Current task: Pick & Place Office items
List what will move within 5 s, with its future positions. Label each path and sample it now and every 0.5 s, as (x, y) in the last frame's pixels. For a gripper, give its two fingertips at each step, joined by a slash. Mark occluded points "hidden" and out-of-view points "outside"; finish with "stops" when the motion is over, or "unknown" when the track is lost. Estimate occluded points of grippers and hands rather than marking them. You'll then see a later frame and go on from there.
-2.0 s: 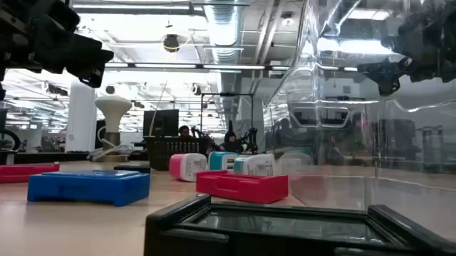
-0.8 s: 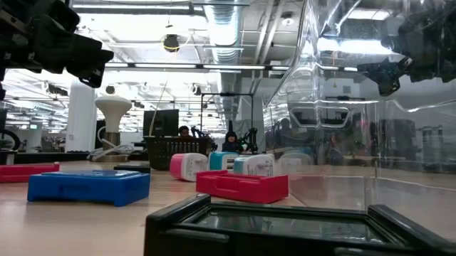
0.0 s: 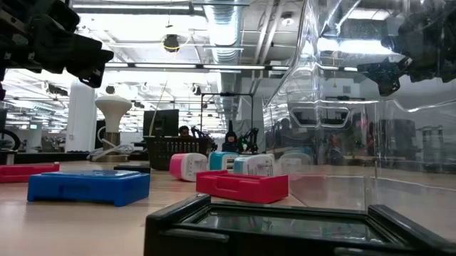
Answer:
robot's left gripper: (112, 56)/(102, 48) (112, 56)/(102, 48) (118, 56)/(109, 48) outside outside outside outside outside outside outside outside
robot's right gripper: (376, 62)/(353, 82) (376, 62)/(353, 82) (371, 36)/(351, 65) outside/(358, 26) outside outside outside (254, 50)/(271, 65) (255, 134)/(273, 137) (254, 150)/(272, 149) (258, 159)/(276, 158)

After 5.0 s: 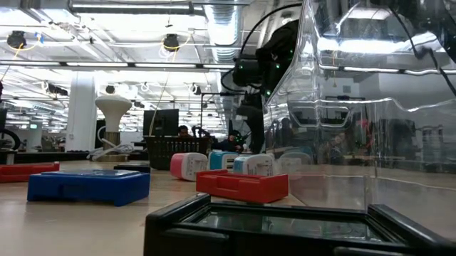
small white charger with black face: hidden hidden (262, 139) hidden hidden (385, 87) (375, 135) (376, 167) stops
robot's left gripper: outside outside outside outside (37, 26)/(23, 9) (97, 59)/(92, 48) (101, 54)/(96, 43) (108, 48)/(104, 37) (113, 49)/(110, 39) (123, 44)/(122, 34) (130, 46)/(131, 37)
robot's right gripper: (258, 159)/(276, 158) (258, 172)/(273, 172) (258, 140)/(264, 141) (329, 67)/(334, 77) (430, 3)/(429, 29) (391, 128)/(380, 135) (373, 177)/(360, 177) (370, 174)/(355, 175) (292, 60)/(308, 80) (252, 81)/(266, 94) (249, 125)/(262, 129)

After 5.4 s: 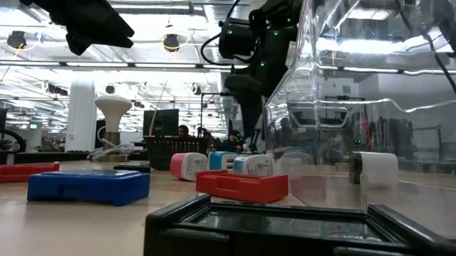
robot's left gripper: (133, 44)/(134, 34) (134, 42)/(135, 32) (133, 33)/(134, 22) (132, 22)/(132, 11) (132, 22)/(132, 10) (132, 23)/(132, 11) (133, 22)/(132, 10) (133, 20)/(133, 9) (133, 17)/(131, 5) stops
robot's right gripper: (247, 146)/(263, 147) (247, 151)/(262, 151) (243, 150)/(259, 152) (250, 182)/(265, 179) (250, 181)/(264, 178) (249, 158)/(259, 157) (271, 37)/(279, 53) outside/(409, 10) outside/(442, 162) (418, 183)/(393, 185) (400, 119)/(377, 142)

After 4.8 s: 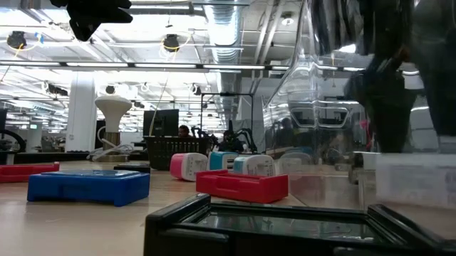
robot's left gripper: (133, 17)/(131, 5) (135, 19)/(134, 8) (140, 12)/(142, 2) outside outside outside outside outside outside outside outside
robot's right gripper: (425, 173)/(385, 180) (300, 36)/(315, 61) (273, 97)/(296, 107) (274, 134)/(302, 139) (279, 155)/(306, 160) (276, 169)/(304, 173) (277, 169)/(302, 172) (280, 169)/(294, 171) (269, 159)/(284, 162) (261, 80)/(274, 88) (330, 16)/(350, 33)

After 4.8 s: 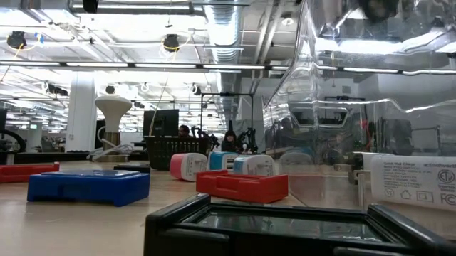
white rectangular wall charger: hidden (384, 26) (396, 77) (404, 117) (408, 166) stops
robot's right gripper: (300, 25)/(316, 40) (358, 46)/(384, 63) (348, 120)/(374, 127) (347, 128)/(376, 135) (319, 95)/(354, 111) (256, 42)/(280, 61) (212, 58)/(229, 69) (212, 115)/(241, 121) (210, 147)/(240, 149) (201, 160)/(232, 160) (217, 182)/(243, 178)

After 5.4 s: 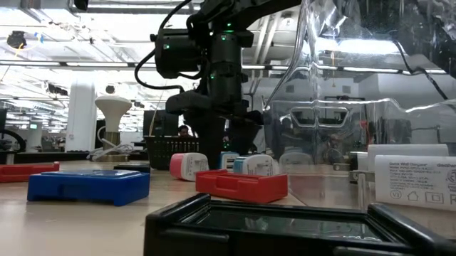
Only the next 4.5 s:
blue and white USB charger: (225, 164) (230, 140) (247, 48) hidden (394, 62) (366, 96) (349, 140) (351, 161) stops
robot's left gripper: outside outside outside outside outside outside outside outside (85, 30)/(75, 14) (98, 59)/(71, 38)
robot's right gripper: (217, 181)/(239, 178) (228, 163)/(239, 162) (232, 61)/(244, 66) outside/(314, 8) (440, 53)/(443, 61) (329, 133)/(344, 138) (333, 143)/(352, 149) (310, 114)/(333, 125) (282, 16)/(305, 38) outside/(307, 20)

